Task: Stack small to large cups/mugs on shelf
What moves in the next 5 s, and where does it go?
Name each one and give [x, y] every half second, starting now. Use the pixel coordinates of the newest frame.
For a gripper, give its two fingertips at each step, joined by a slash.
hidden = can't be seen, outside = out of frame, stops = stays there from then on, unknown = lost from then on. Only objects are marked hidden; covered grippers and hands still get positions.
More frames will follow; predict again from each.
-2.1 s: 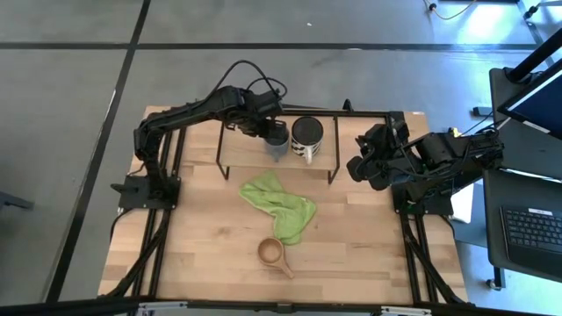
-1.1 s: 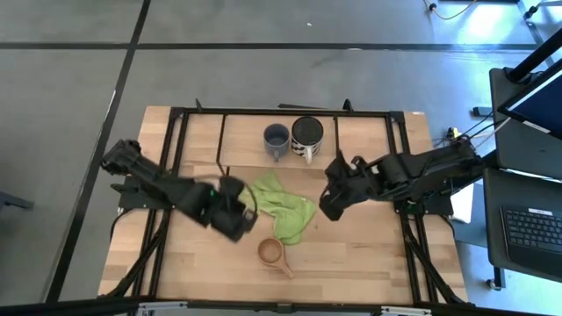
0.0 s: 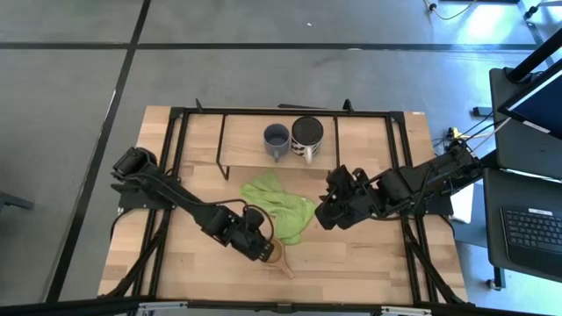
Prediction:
wooden cup with handle: [274, 255] [274, 255] [274, 255] [260, 229] [245, 195] [245, 163] [243, 149] stops
robot's left gripper: [259, 241]/[264, 244] [260, 239]/[265, 243] [261, 240]/[265, 244] [261, 228]/[262, 229] [246, 166]/[246, 168] [237, 134]/[237, 136] [241, 128]/[241, 129] [241, 129]/[241, 130] [241, 126]/[241, 128] [244, 116]/[245, 120] [259, 192]/[259, 197]
robot's right gripper: [320, 199]/[327, 193] [320, 194]/[327, 188] [320, 190]/[326, 184] [319, 184]/[326, 178] [318, 182]/[326, 176] [318, 182]/[326, 177] [318, 182]/[325, 177] [318, 182]/[325, 177] [318, 182]/[325, 177] [318, 179]/[325, 174] [294, 215]/[297, 207]

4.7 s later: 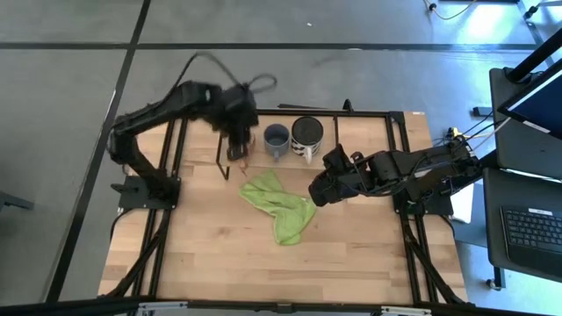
robot's left gripper: [248, 137]/[249, 141] [244, 195]/[244, 200] [194, 192]/[191, 197] [170, 174]/[166, 178] [161, 177]/[158, 182] [187, 174]/[185, 179] [209, 187]/[208, 192] [215, 201]/[214, 205] stops
robot's right gripper: [318, 179]/[325, 173] [304, 211]/[302, 201] [388, 141]/[384, 137] [429, 186]/[420, 178] [437, 192]/[431, 184] [399, 204]/[395, 196] [381, 202]/[377, 194] [372, 209]/[369, 201] [365, 213]/[361, 207] stops

